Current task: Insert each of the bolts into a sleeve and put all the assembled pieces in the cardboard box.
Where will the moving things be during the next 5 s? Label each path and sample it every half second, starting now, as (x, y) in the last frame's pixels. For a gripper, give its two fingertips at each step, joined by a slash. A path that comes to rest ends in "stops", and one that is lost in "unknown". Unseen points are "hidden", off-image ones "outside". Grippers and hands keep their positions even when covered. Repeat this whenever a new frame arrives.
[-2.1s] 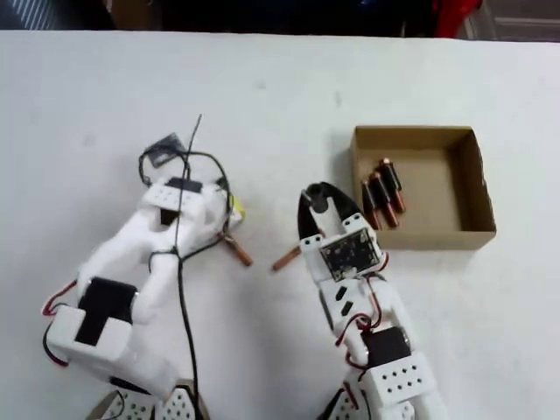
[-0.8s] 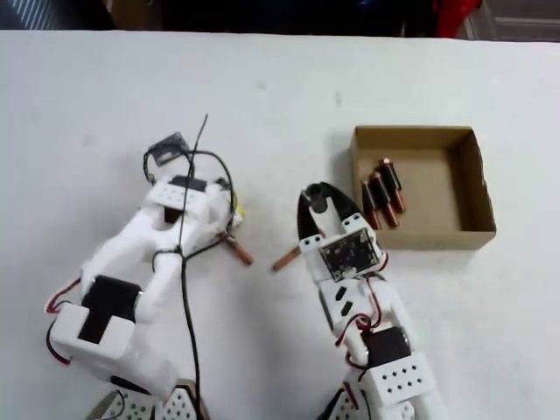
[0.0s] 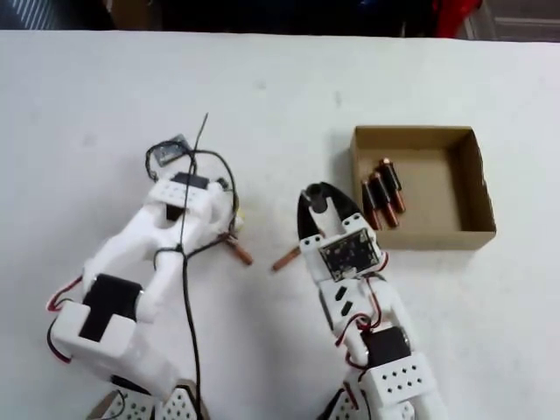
copper bolt: (230, 242) (215, 250) (203, 246) (200, 238) (188, 186) (182, 160) (208, 172) (228, 176) (240, 179) (251, 182) (251, 186)
black sleeve: (318, 199) (318, 199) (318, 199) (303, 206) (296, 202) (262, 220) (256, 222) stops
left gripper: (214, 236)/(238, 220) (205, 233)/(219, 228) (203, 228)/(217, 233) (200, 213)/(215, 219) (182, 171)/(200, 174) (172, 151)/(193, 150) (198, 161)/(219, 162) (218, 167)/(240, 168) (231, 169)/(252, 172) (242, 171)/(263, 176) (242, 175)/(263, 179)
right gripper: (304, 192)/(325, 184) (304, 192)/(325, 184) (304, 192)/(325, 184) (289, 200)/(309, 191) (284, 197)/(304, 189) (250, 214)/(269, 204) (244, 219)/(263, 207) stops

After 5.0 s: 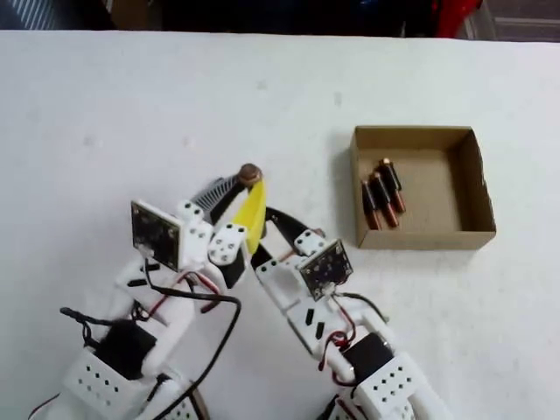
copper bolt: (251, 186) (251, 188) (257, 206) (258, 214) (261, 220) (281, 215) (315, 206) (359, 191) (409, 183) (422, 191) (416, 199)
black sleeve: (257, 223) (259, 222) hidden hidden (262, 224) (282, 219) (316, 209) (359, 192) hidden hidden hidden
left gripper: (242, 175)/(263, 179) (242, 178)/(261, 183) (248, 200)/(269, 204) (240, 194)/(282, 209) (209, 178)/(269, 194) (153, 171)/(189, 175) (125, 202)/(130, 203) (128, 232)/(134, 232) (147, 257)/(154, 257) (156, 269)/(163, 268) (157, 270)/(164, 270)
right gripper: (245, 220)/(263, 208) (247, 218)/(265, 207) (248, 218)/(266, 207) (248, 218)/(267, 207) (250, 220)/(269, 209) (270, 214)/(290, 204) (305, 205)/(326, 197) (347, 190)/(372, 184) (398, 177)/(420, 176) (413, 180)/(430, 181) (405, 187)/(424, 186)

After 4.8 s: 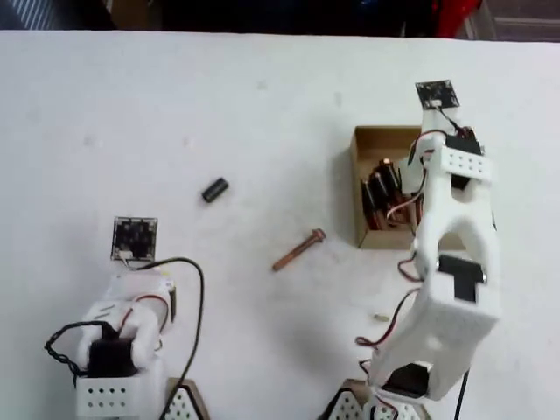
left gripper: (157, 270)/(164, 270) (157, 270)/(164, 270) (157, 270)/(164, 270) (145, 271)/(152, 271) (136, 272)/(143, 272) stops
right gripper: (407, 186)/(423, 186) (403, 189)/(425, 186) (407, 145)/(431, 144) (339, 127)/(362, 122) (231, 165)/(253, 155) (215, 177)/(236, 166) (212, 178)/(234, 182) (210, 180)/(231, 194) (209, 182)/(228, 195) (209, 184)/(225, 195) (208, 186)/(223, 195)

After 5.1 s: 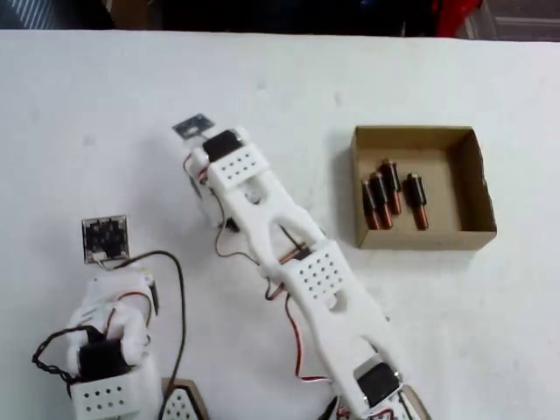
black sleeve: hidden hidden hidden (331, 144) (347, 182) (350, 211) (346, 206) (348, 201) (350, 207) (360, 204) (376, 196)
left gripper: (136, 272)/(143, 272) (136, 272)/(143, 272) (136, 272)/(143, 272) (136, 272)/(143, 272) (136, 272)/(143, 272) (136, 272)/(143, 272) (136, 272)/(143, 272) (135, 272)/(142, 273) (133, 271)/(140, 273) (115, 247)/(121, 250) (128, 231)/(134, 235)
right gripper: (208, 186)/(223, 195) (211, 180)/(226, 185) (228, 161)/(245, 158) (285, 151)/(309, 142) (333, 190)/(359, 179) (337, 217)/(362, 206) (334, 208)/(358, 201) (336, 202)/(359, 197) (337, 206)/(361, 202) (348, 203)/(371, 200) (364, 194)/(387, 193)

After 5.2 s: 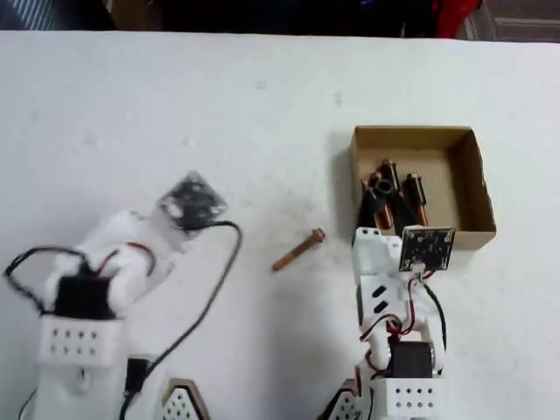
black sleeve: (382, 193) (383, 193) (403, 194) (419, 194) (422, 194) (422, 194) (422, 194) (422, 194) (422, 194) (407, 193) (366, 197)
left gripper: (144, 229)/(150, 234) (219, 233)/(223, 239) (257, 231)/(266, 252) (292, 227)/(310, 246) (300, 229)/(316, 252) (303, 231)/(318, 257) (307, 232)/(323, 262) (311, 236)/(323, 255) (311, 235)/(320, 247) (286, 217)/(295, 228) (238, 210)/(249, 220)
right gripper: (369, 191)/(393, 190) (370, 191)/(394, 190) (391, 191)/(414, 191) (407, 189)/(429, 192) (409, 189)/(432, 192) (409, 189)/(432, 192) (409, 189)/(432, 192) (409, 189)/(432, 192) (409, 189)/(432, 192) (394, 189)/(418, 190) (354, 194)/(377, 191)

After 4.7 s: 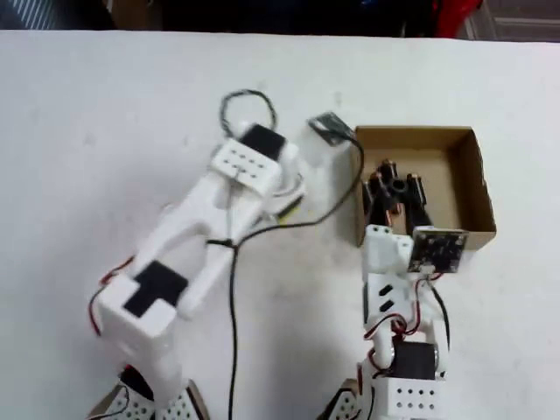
black sleeve: (396, 192) (346, 200) (298, 209) (266, 226) (262, 225) (262, 225) (262, 226) (263, 227) (263, 228) hidden hidden
copper bolt: hidden hidden (170, 245) hidden (236, 164) (249, 174) (250, 180) (252, 183) (253, 187) (257, 198) (261, 207)
left gripper: (270, 206)/(280, 216) (216, 213)/(228, 222) (172, 210)/(186, 217) (175, 166)/(195, 171) (229, 150)/(250, 155) (239, 161)/(261, 167) (240, 168)/(262, 174) (241, 171)/(263, 177) (242, 175)/(264, 181) (247, 189)/(269, 195) (251, 200)/(272, 206)
right gripper: (383, 189)/(408, 188) (334, 198)/(357, 193) (287, 209)/(309, 201) (255, 226)/(276, 217) stops

